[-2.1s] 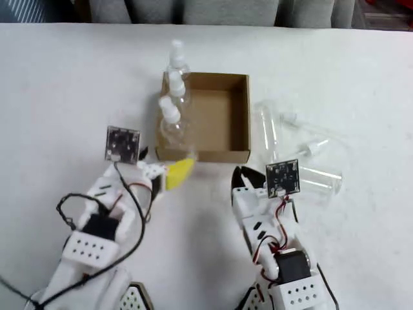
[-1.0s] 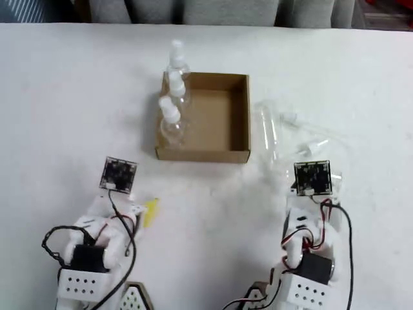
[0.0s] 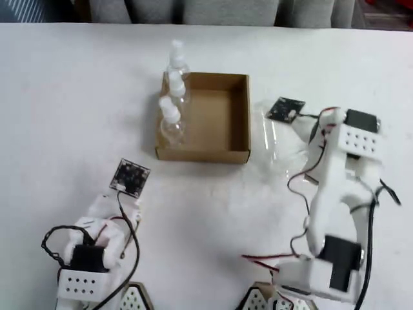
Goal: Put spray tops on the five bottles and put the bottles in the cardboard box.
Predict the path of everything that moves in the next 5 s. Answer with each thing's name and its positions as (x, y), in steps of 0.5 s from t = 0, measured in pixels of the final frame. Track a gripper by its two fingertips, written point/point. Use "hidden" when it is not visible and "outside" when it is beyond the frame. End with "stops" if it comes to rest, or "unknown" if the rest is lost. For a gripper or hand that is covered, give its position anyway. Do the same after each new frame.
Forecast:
clear plastic bottle: (314, 180) (314, 180) (278, 186) (242, 192) (221, 195) (227, 193) stops
left gripper: (132, 205)/(140, 211) (132, 205)/(140, 211) (132, 205)/(140, 211) (132, 205)/(140, 211) (132, 205)/(140, 211) (140, 200)/(150, 202) (163, 188)/(171, 190) (185, 179)/(197, 183) (202, 171)/(224, 179) (192, 152)/(237, 161) (197, 161)/(230, 165)
right gripper: (307, 181)/(321, 161) (302, 190)/(313, 167) (265, 191)/(281, 174) (229, 192)/(249, 181) (205, 195)/(230, 186) (214, 186)/(241, 178) (248, 171)/(276, 167) (266, 166)/(294, 164) stops

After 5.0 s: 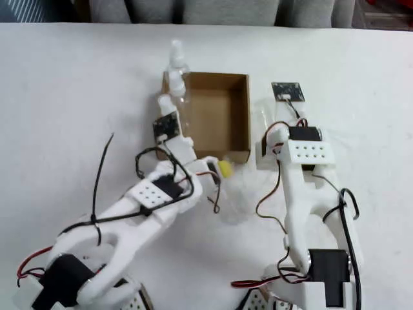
clear plastic bottle: (226, 194) (226, 194) (223, 196) (219, 197) (214, 199) (205, 200) (196, 202) (192, 204) (190, 206) (187, 206) (185, 208)
left gripper: (197, 161)/(230, 165) (200, 165)/(229, 168) (201, 170)/(231, 173) (202, 176)/(233, 179) (201, 182)/(232, 185) (192, 188)/(222, 193) (183, 193)/(212, 201) (179, 193)/(214, 202) (177, 189)/(221, 197) (176, 184)/(216, 192) (169, 197)/(210, 203)

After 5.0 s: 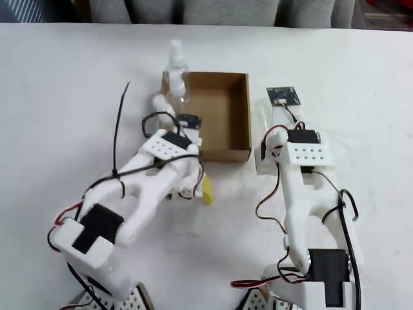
clear plastic bottle: (185, 208) (183, 206) (188, 206) (200, 201) (201, 189) (195, 180) (191, 174) (190, 175) (189, 179) stops
white spray top with tube: hidden hidden hidden hidden hidden hidden (311, 149) (311, 149) (311, 149) (301, 138) (275, 110)
left gripper: (169, 197)/(210, 203) (170, 192)/(205, 199) (178, 190)/(208, 195) (188, 185)/(219, 190) (186, 174)/(218, 178) (179, 164)/(214, 170) (175, 159)/(210, 165) (173, 159)/(209, 166) (174, 161)/(208, 169) stops
right gripper: (267, 168)/(295, 165) (267, 168)/(295, 165) (267, 167)/(295, 165) (267, 167)/(295, 165) (274, 165)/(301, 164) (292, 161)/(318, 163) (304, 150)/(329, 158) (307, 135)/(329, 151) (306, 133)/(326, 152) (295, 119)/(314, 136) (268, 88)/(290, 97)

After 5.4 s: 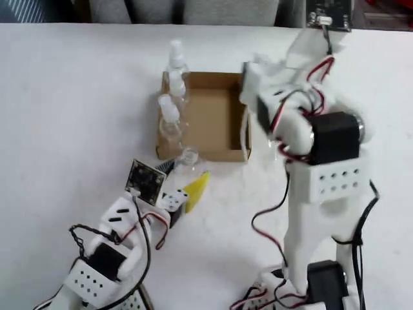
clear plastic bottle: (188, 180) (185, 181) (185, 181) (185, 181) (185, 181) (185, 181) (184, 181) (180, 180) stops
white spray top with tube: (255, 87) (206, 81) (187, 85) (181, 83) (185, 87) (187, 94) (187, 116) (186, 135) (183, 139) (175, 143) (176, 143)
left gripper: (176, 160)/(209, 172) (172, 163)/(205, 177) (172, 163)/(205, 177) (172, 163)/(205, 177) (172, 163)/(205, 177) (172, 163)/(205, 177) (171, 162)/(203, 177) (166, 159)/(199, 175) (165, 159)/(198, 173) (163, 158)/(198, 168) (163, 158)/(198, 169)
right gripper: (246, 63)/(271, 65) (193, 57)/(216, 56) (174, 64)/(197, 62) (169, 60)/(192, 57) (173, 67)/(196, 63) (176, 77)/(198, 73) (176, 103)/(196, 99) (176, 129)/(197, 126) (184, 144)/(210, 138) (220, 128)/(245, 124) (204, 129)/(226, 125)

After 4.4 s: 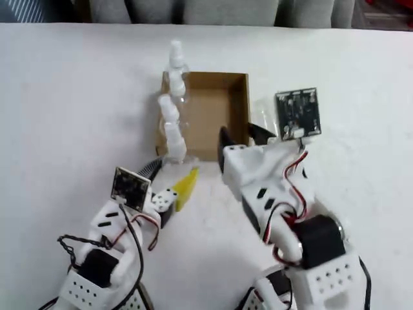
clear plastic bottle: (178, 178) (178, 179) (179, 179) (179, 180) (180, 174) (181, 169) (187, 146) (193, 119) (228, 126) (233, 132) (231, 139)
white spray top with tube: (175, 143) (176, 143) (176, 143) (177, 143) (174, 138) (171, 133) (173, 111) (176, 85) (221, 84) (225, 87) (221, 96)
left gripper: (163, 158)/(198, 167) (163, 158)/(198, 169) (164, 158)/(199, 170) (165, 159)/(199, 172) (163, 153)/(200, 163) (162, 147)/(201, 155) (164, 123)/(207, 131) (167, 95)/(214, 103) (211, 98)/(253, 112) (217, 102)/(258, 118) (213, 112)/(253, 128)
right gripper: (223, 127)/(249, 123) (207, 129)/(230, 124) (191, 131)/(211, 125) (176, 132)/(192, 127) (207, 141)/(226, 136) (238, 150)/(261, 145) (236, 164)/(253, 160) (226, 179)/(234, 176) (219, 177)/(226, 173) (224, 170)/(231, 167) (226, 171)/(234, 168)

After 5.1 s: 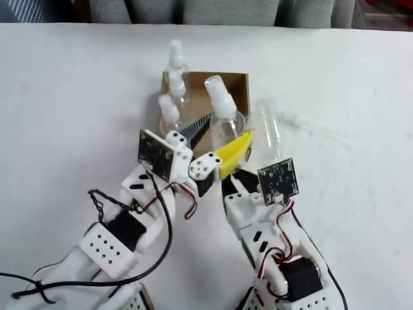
clear plastic bottle: (230, 141) (225, 147) (226, 142) (228, 138) (225, 140) (226, 118) (239, 95) (244, 92) (240, 91) (236, 90) (235, 89)
white spray top with tube: (221, 98) (213, 105) (215, 102) (215, 102) (205, 114) (209, 91) (231, 67) (240, 66) (237, 66) (233, 66) (232, 67)
left gripper: (212, 114)/(252, 130) (206, 119)/(247, 137) (208, 117)/(248, 132) (209, 115)/(248, 129) (201, 123)/(243, 135) (205, 100)/(245, 111) (223, 77)/(258, 88) (230, 77)/(260, 87) (226, 76)/(256, 85) (223, 75)/(251, 83) (219, 74)/(253, 87)
right gripper: (226, 172)/(234, 169) (230, 170)/(239, 165) (225, 174)/(232, 170) (221, 177)/(227, 173) (230, 172)/(237, 169) (264, 176)/(269, 176) (288, 183)/(294, 184) stops

